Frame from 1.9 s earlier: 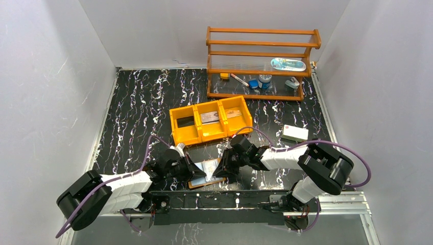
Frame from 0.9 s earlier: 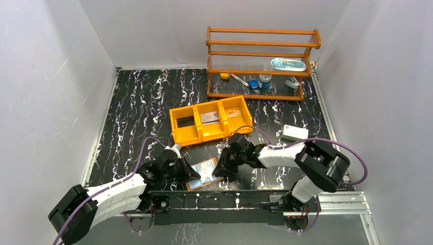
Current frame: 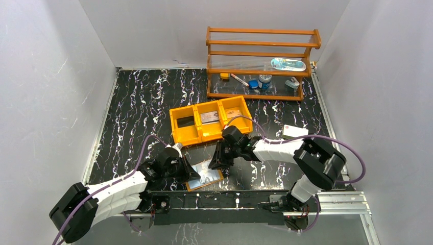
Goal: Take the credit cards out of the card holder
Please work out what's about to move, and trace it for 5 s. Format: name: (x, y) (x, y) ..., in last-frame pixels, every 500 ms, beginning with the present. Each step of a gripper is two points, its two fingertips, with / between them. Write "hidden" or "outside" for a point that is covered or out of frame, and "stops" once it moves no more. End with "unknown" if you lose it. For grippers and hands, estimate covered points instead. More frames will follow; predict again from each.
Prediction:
silver credit card: (206, 172) (206, 172) (206, 172) (206, 172) (208, 170) (207, 169) (203, 168) (201, 165) (200, 156) (203, 150) (207, 149)
robot's left gripper: (199, 176)/(200, 176) (200, 176)/(200, 176) (200, 177)/(203, 175) (201, 176)/(201, 175) (206, 172)/(206, 171) (201, 170)/(202, 169) (201, 169)/(201, 169) (199, 166)/(200, 165) (199, 156)/(199, 156) (202, 151)/(202, 151) (207, 149)/(207, 149)
robot's right gripper: (209, 167)/(212, 168) (208, 171)/(211, 172) (207, 171)/(210, 172) (207, 171)/(209, 172) (212, 168)/(215, 170) (216, 167)/(218, 168) (215, 163)/(219, 166) (209, 163)/(217, 166) (213, 150)/(226, 155) (220, 147)/(227, 152) (214, 145)/(217, 148)

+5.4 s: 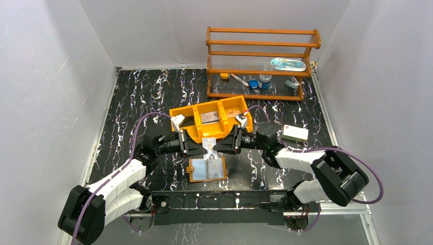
silver credit card: (210, 148) (210, 147) (212, 146) (219, 138) (224, 122) hidden hidden hidden hidden hidden (208, 118)
robot's left gripper: (207, 151)/(207, 151) (208, 150)/(208, 150) (205, 154)/(209, 150) (185, 146)/(199, 141) (157, 148)/(175, 140) (149, 146)/(167, 137) (149, 144)/(167, 136) stops
robot's right gripper: (213, 147)/(214, 149) (212, 148)/(212, 149) (212, 150)/(212, 150) (222, 136)/(222, 136) (222, 120)/(222, 120) (214, 118)/(214, 118) (210, 113)/(210, 113) (212, 114)/(212, 114) (211, 116)/(212, 110) (209, 119)/(211, 111) (205, 112)/(218, 105)

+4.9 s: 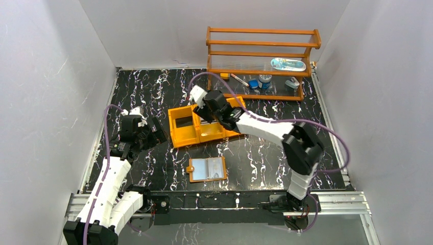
robot's left gripper: (149, 143)/(167, 135) (164, 144)/(178, 138) (193, 158)/(206, 157) (196, 165)/(207, 165) (192, 174)/(201, 173) (193, 174)/(200, 174) (193, 174)/(201, 173) (190, 171)/(201, 170) (191, 174)/(200, 173) stops
robot's right gripper: (205, 112)/(213, 102) (216, 145)/(227, 145) (219, 158)/(226, 161) (216, 161)/(222, 164) (216, 165)/(222, 168) (216, 166)/(221, 169) (215, 167)/(221, 169) (212, 164)/(218, 166) (213, 166)/(219, 168) (211, 166)/(215, 168) (213, 167)/(219, 169)

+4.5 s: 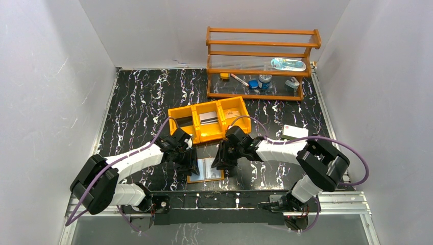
silver credit card: (213, 169) (213, 169) (213, 169) (212, 169) (211, 168) (209, 168) (205, 168) (201, 168) stops
robot's left gripper: (192, 174)/(199, 174) (192, 174)/(199, 174) (192, 175)/(199, 174) (193, 175)/(200, 174) (193, 175)/(200, 174) (194, 175)/(200, 174) (194, 175)/(200, 174) (194, 175)/(200, 174) (190, 171)/(194, 170) (181, 169)/(188, 168) (192, 166)/(200, 165)
robot's right gripper: (212, 166)/(217, 168) (213, 167)/(219, 169) (213, 167)/(218, 169) (211, 167)/(216, 169) (214, 167)/(220, 169) (212, 167)/(216, 169) (211, 164)/(215, 165) (207, 164)/(210, 165) (197, 163)/(202, 165) (200, 162)/(206, 164) (205, 162)/(213, 166)

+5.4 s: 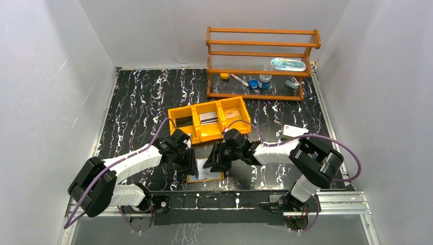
robot's left gripper: (194, 174)/(198, 173) (193, 175)/(195, 174) (194, 175)/(195, 174) (193, 174)/(195, 174) (196, 165)/(200, 164) (196, 171)/(199, 170) stops

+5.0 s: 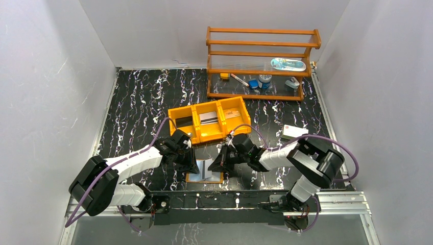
silver credit card: (208, 169) (217, 162) (218, 144) (220, 126) hidden hidden hidden hidden hidden hidden (208, 118)
robot's left gripper: (196, 172)/(198, 171) (191, 170)/(196, 170) (164, 150)/(176, 145) (151, 142)/(169, 135) (144, 139)/(164, 131) (142, 138)/(162, 130) (139, 138)/(158, 130) (138, 138)/(158, 130) (138, 138)/(158, 130) (141, 138)/(161, 130) (147, 138)/(166, 131)
robot's right gripper: (209, 168)/(209, 168) (218, 162)/(218, 162) (224, 154)/(224, 154) (222, 127)/(222, 127) (216, 118)/(216, 118) (211, 114)/(211, 114) (210, 115)/(210, 115) (210, 119)/(211, 115) (207, 117)/(209, 112) (211, 111)/(228, 103) (218, 143)/(234, 145)

